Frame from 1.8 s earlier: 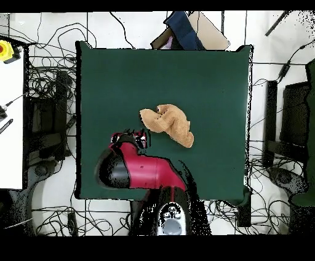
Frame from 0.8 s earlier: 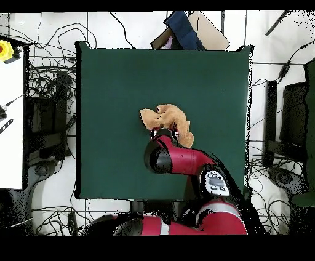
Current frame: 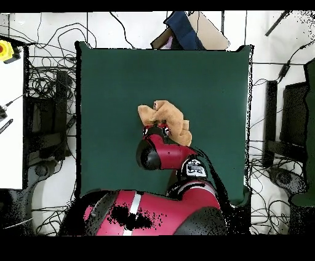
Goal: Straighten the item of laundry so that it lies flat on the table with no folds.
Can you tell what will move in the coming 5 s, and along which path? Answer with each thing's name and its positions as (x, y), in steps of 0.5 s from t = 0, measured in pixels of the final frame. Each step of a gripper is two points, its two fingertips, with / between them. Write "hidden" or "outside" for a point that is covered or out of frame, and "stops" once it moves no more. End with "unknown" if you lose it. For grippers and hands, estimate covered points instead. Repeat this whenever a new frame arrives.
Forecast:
tan towel: (167, 121) (160, 123) (145, 133) (137, 140) (157, 136) (193, 126) (204, 113) (184, 122) (172, 131) (158, 140) (144, 148)
gripper: (156, 123)/(162, 122) (155, 124)/(155, 124) (139, 135)/(139, 135) (135, 150)/(135, 150) (154, 155)/(154, 155) (194, 146)/(194, 146) (208, 132)/(208, 132) (186, 129)/(186, 129) (164, 146)/(164, 146) (144, 157)/(144, 157) (125, 165)/(125, 165)

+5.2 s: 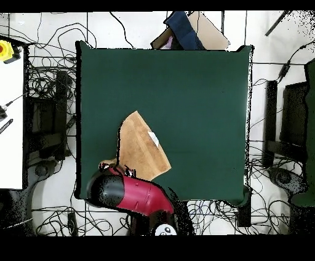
tan towel: (139, 150) (136, 152) (134, 153) (134, 153) (134, 153) (134, 153) (134, 153) (134, 153) (131, 153) (135, 150) (145, 142)
gripper: (120, 169)/(121, 169) (109, 170)/(118, 172) (111, 163)/(122, 165) (138, 137)/(148, 140) (157, 142)/(166, 145) (160, 155)/(168, 157) (157, 161)/(165, 163) (157, 161)/(162, 163) (155, 161)/(155, 161) (163, 156)/(163, 156) (177, 146)/(177, 146)

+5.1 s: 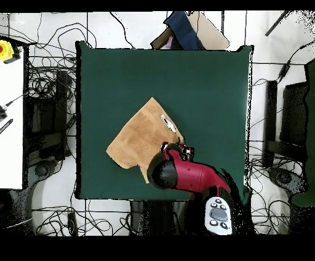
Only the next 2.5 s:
tan towel: (148, 140) (161, 139) (165, 138) stops
gripper: (181, 144)/(181, 144) (193, 142)/(193, 142) (198, 139)/(198, 139) (194, 138)/(199, 139) (183, 134)/(193, 135) (177, 129)/(187, 130)

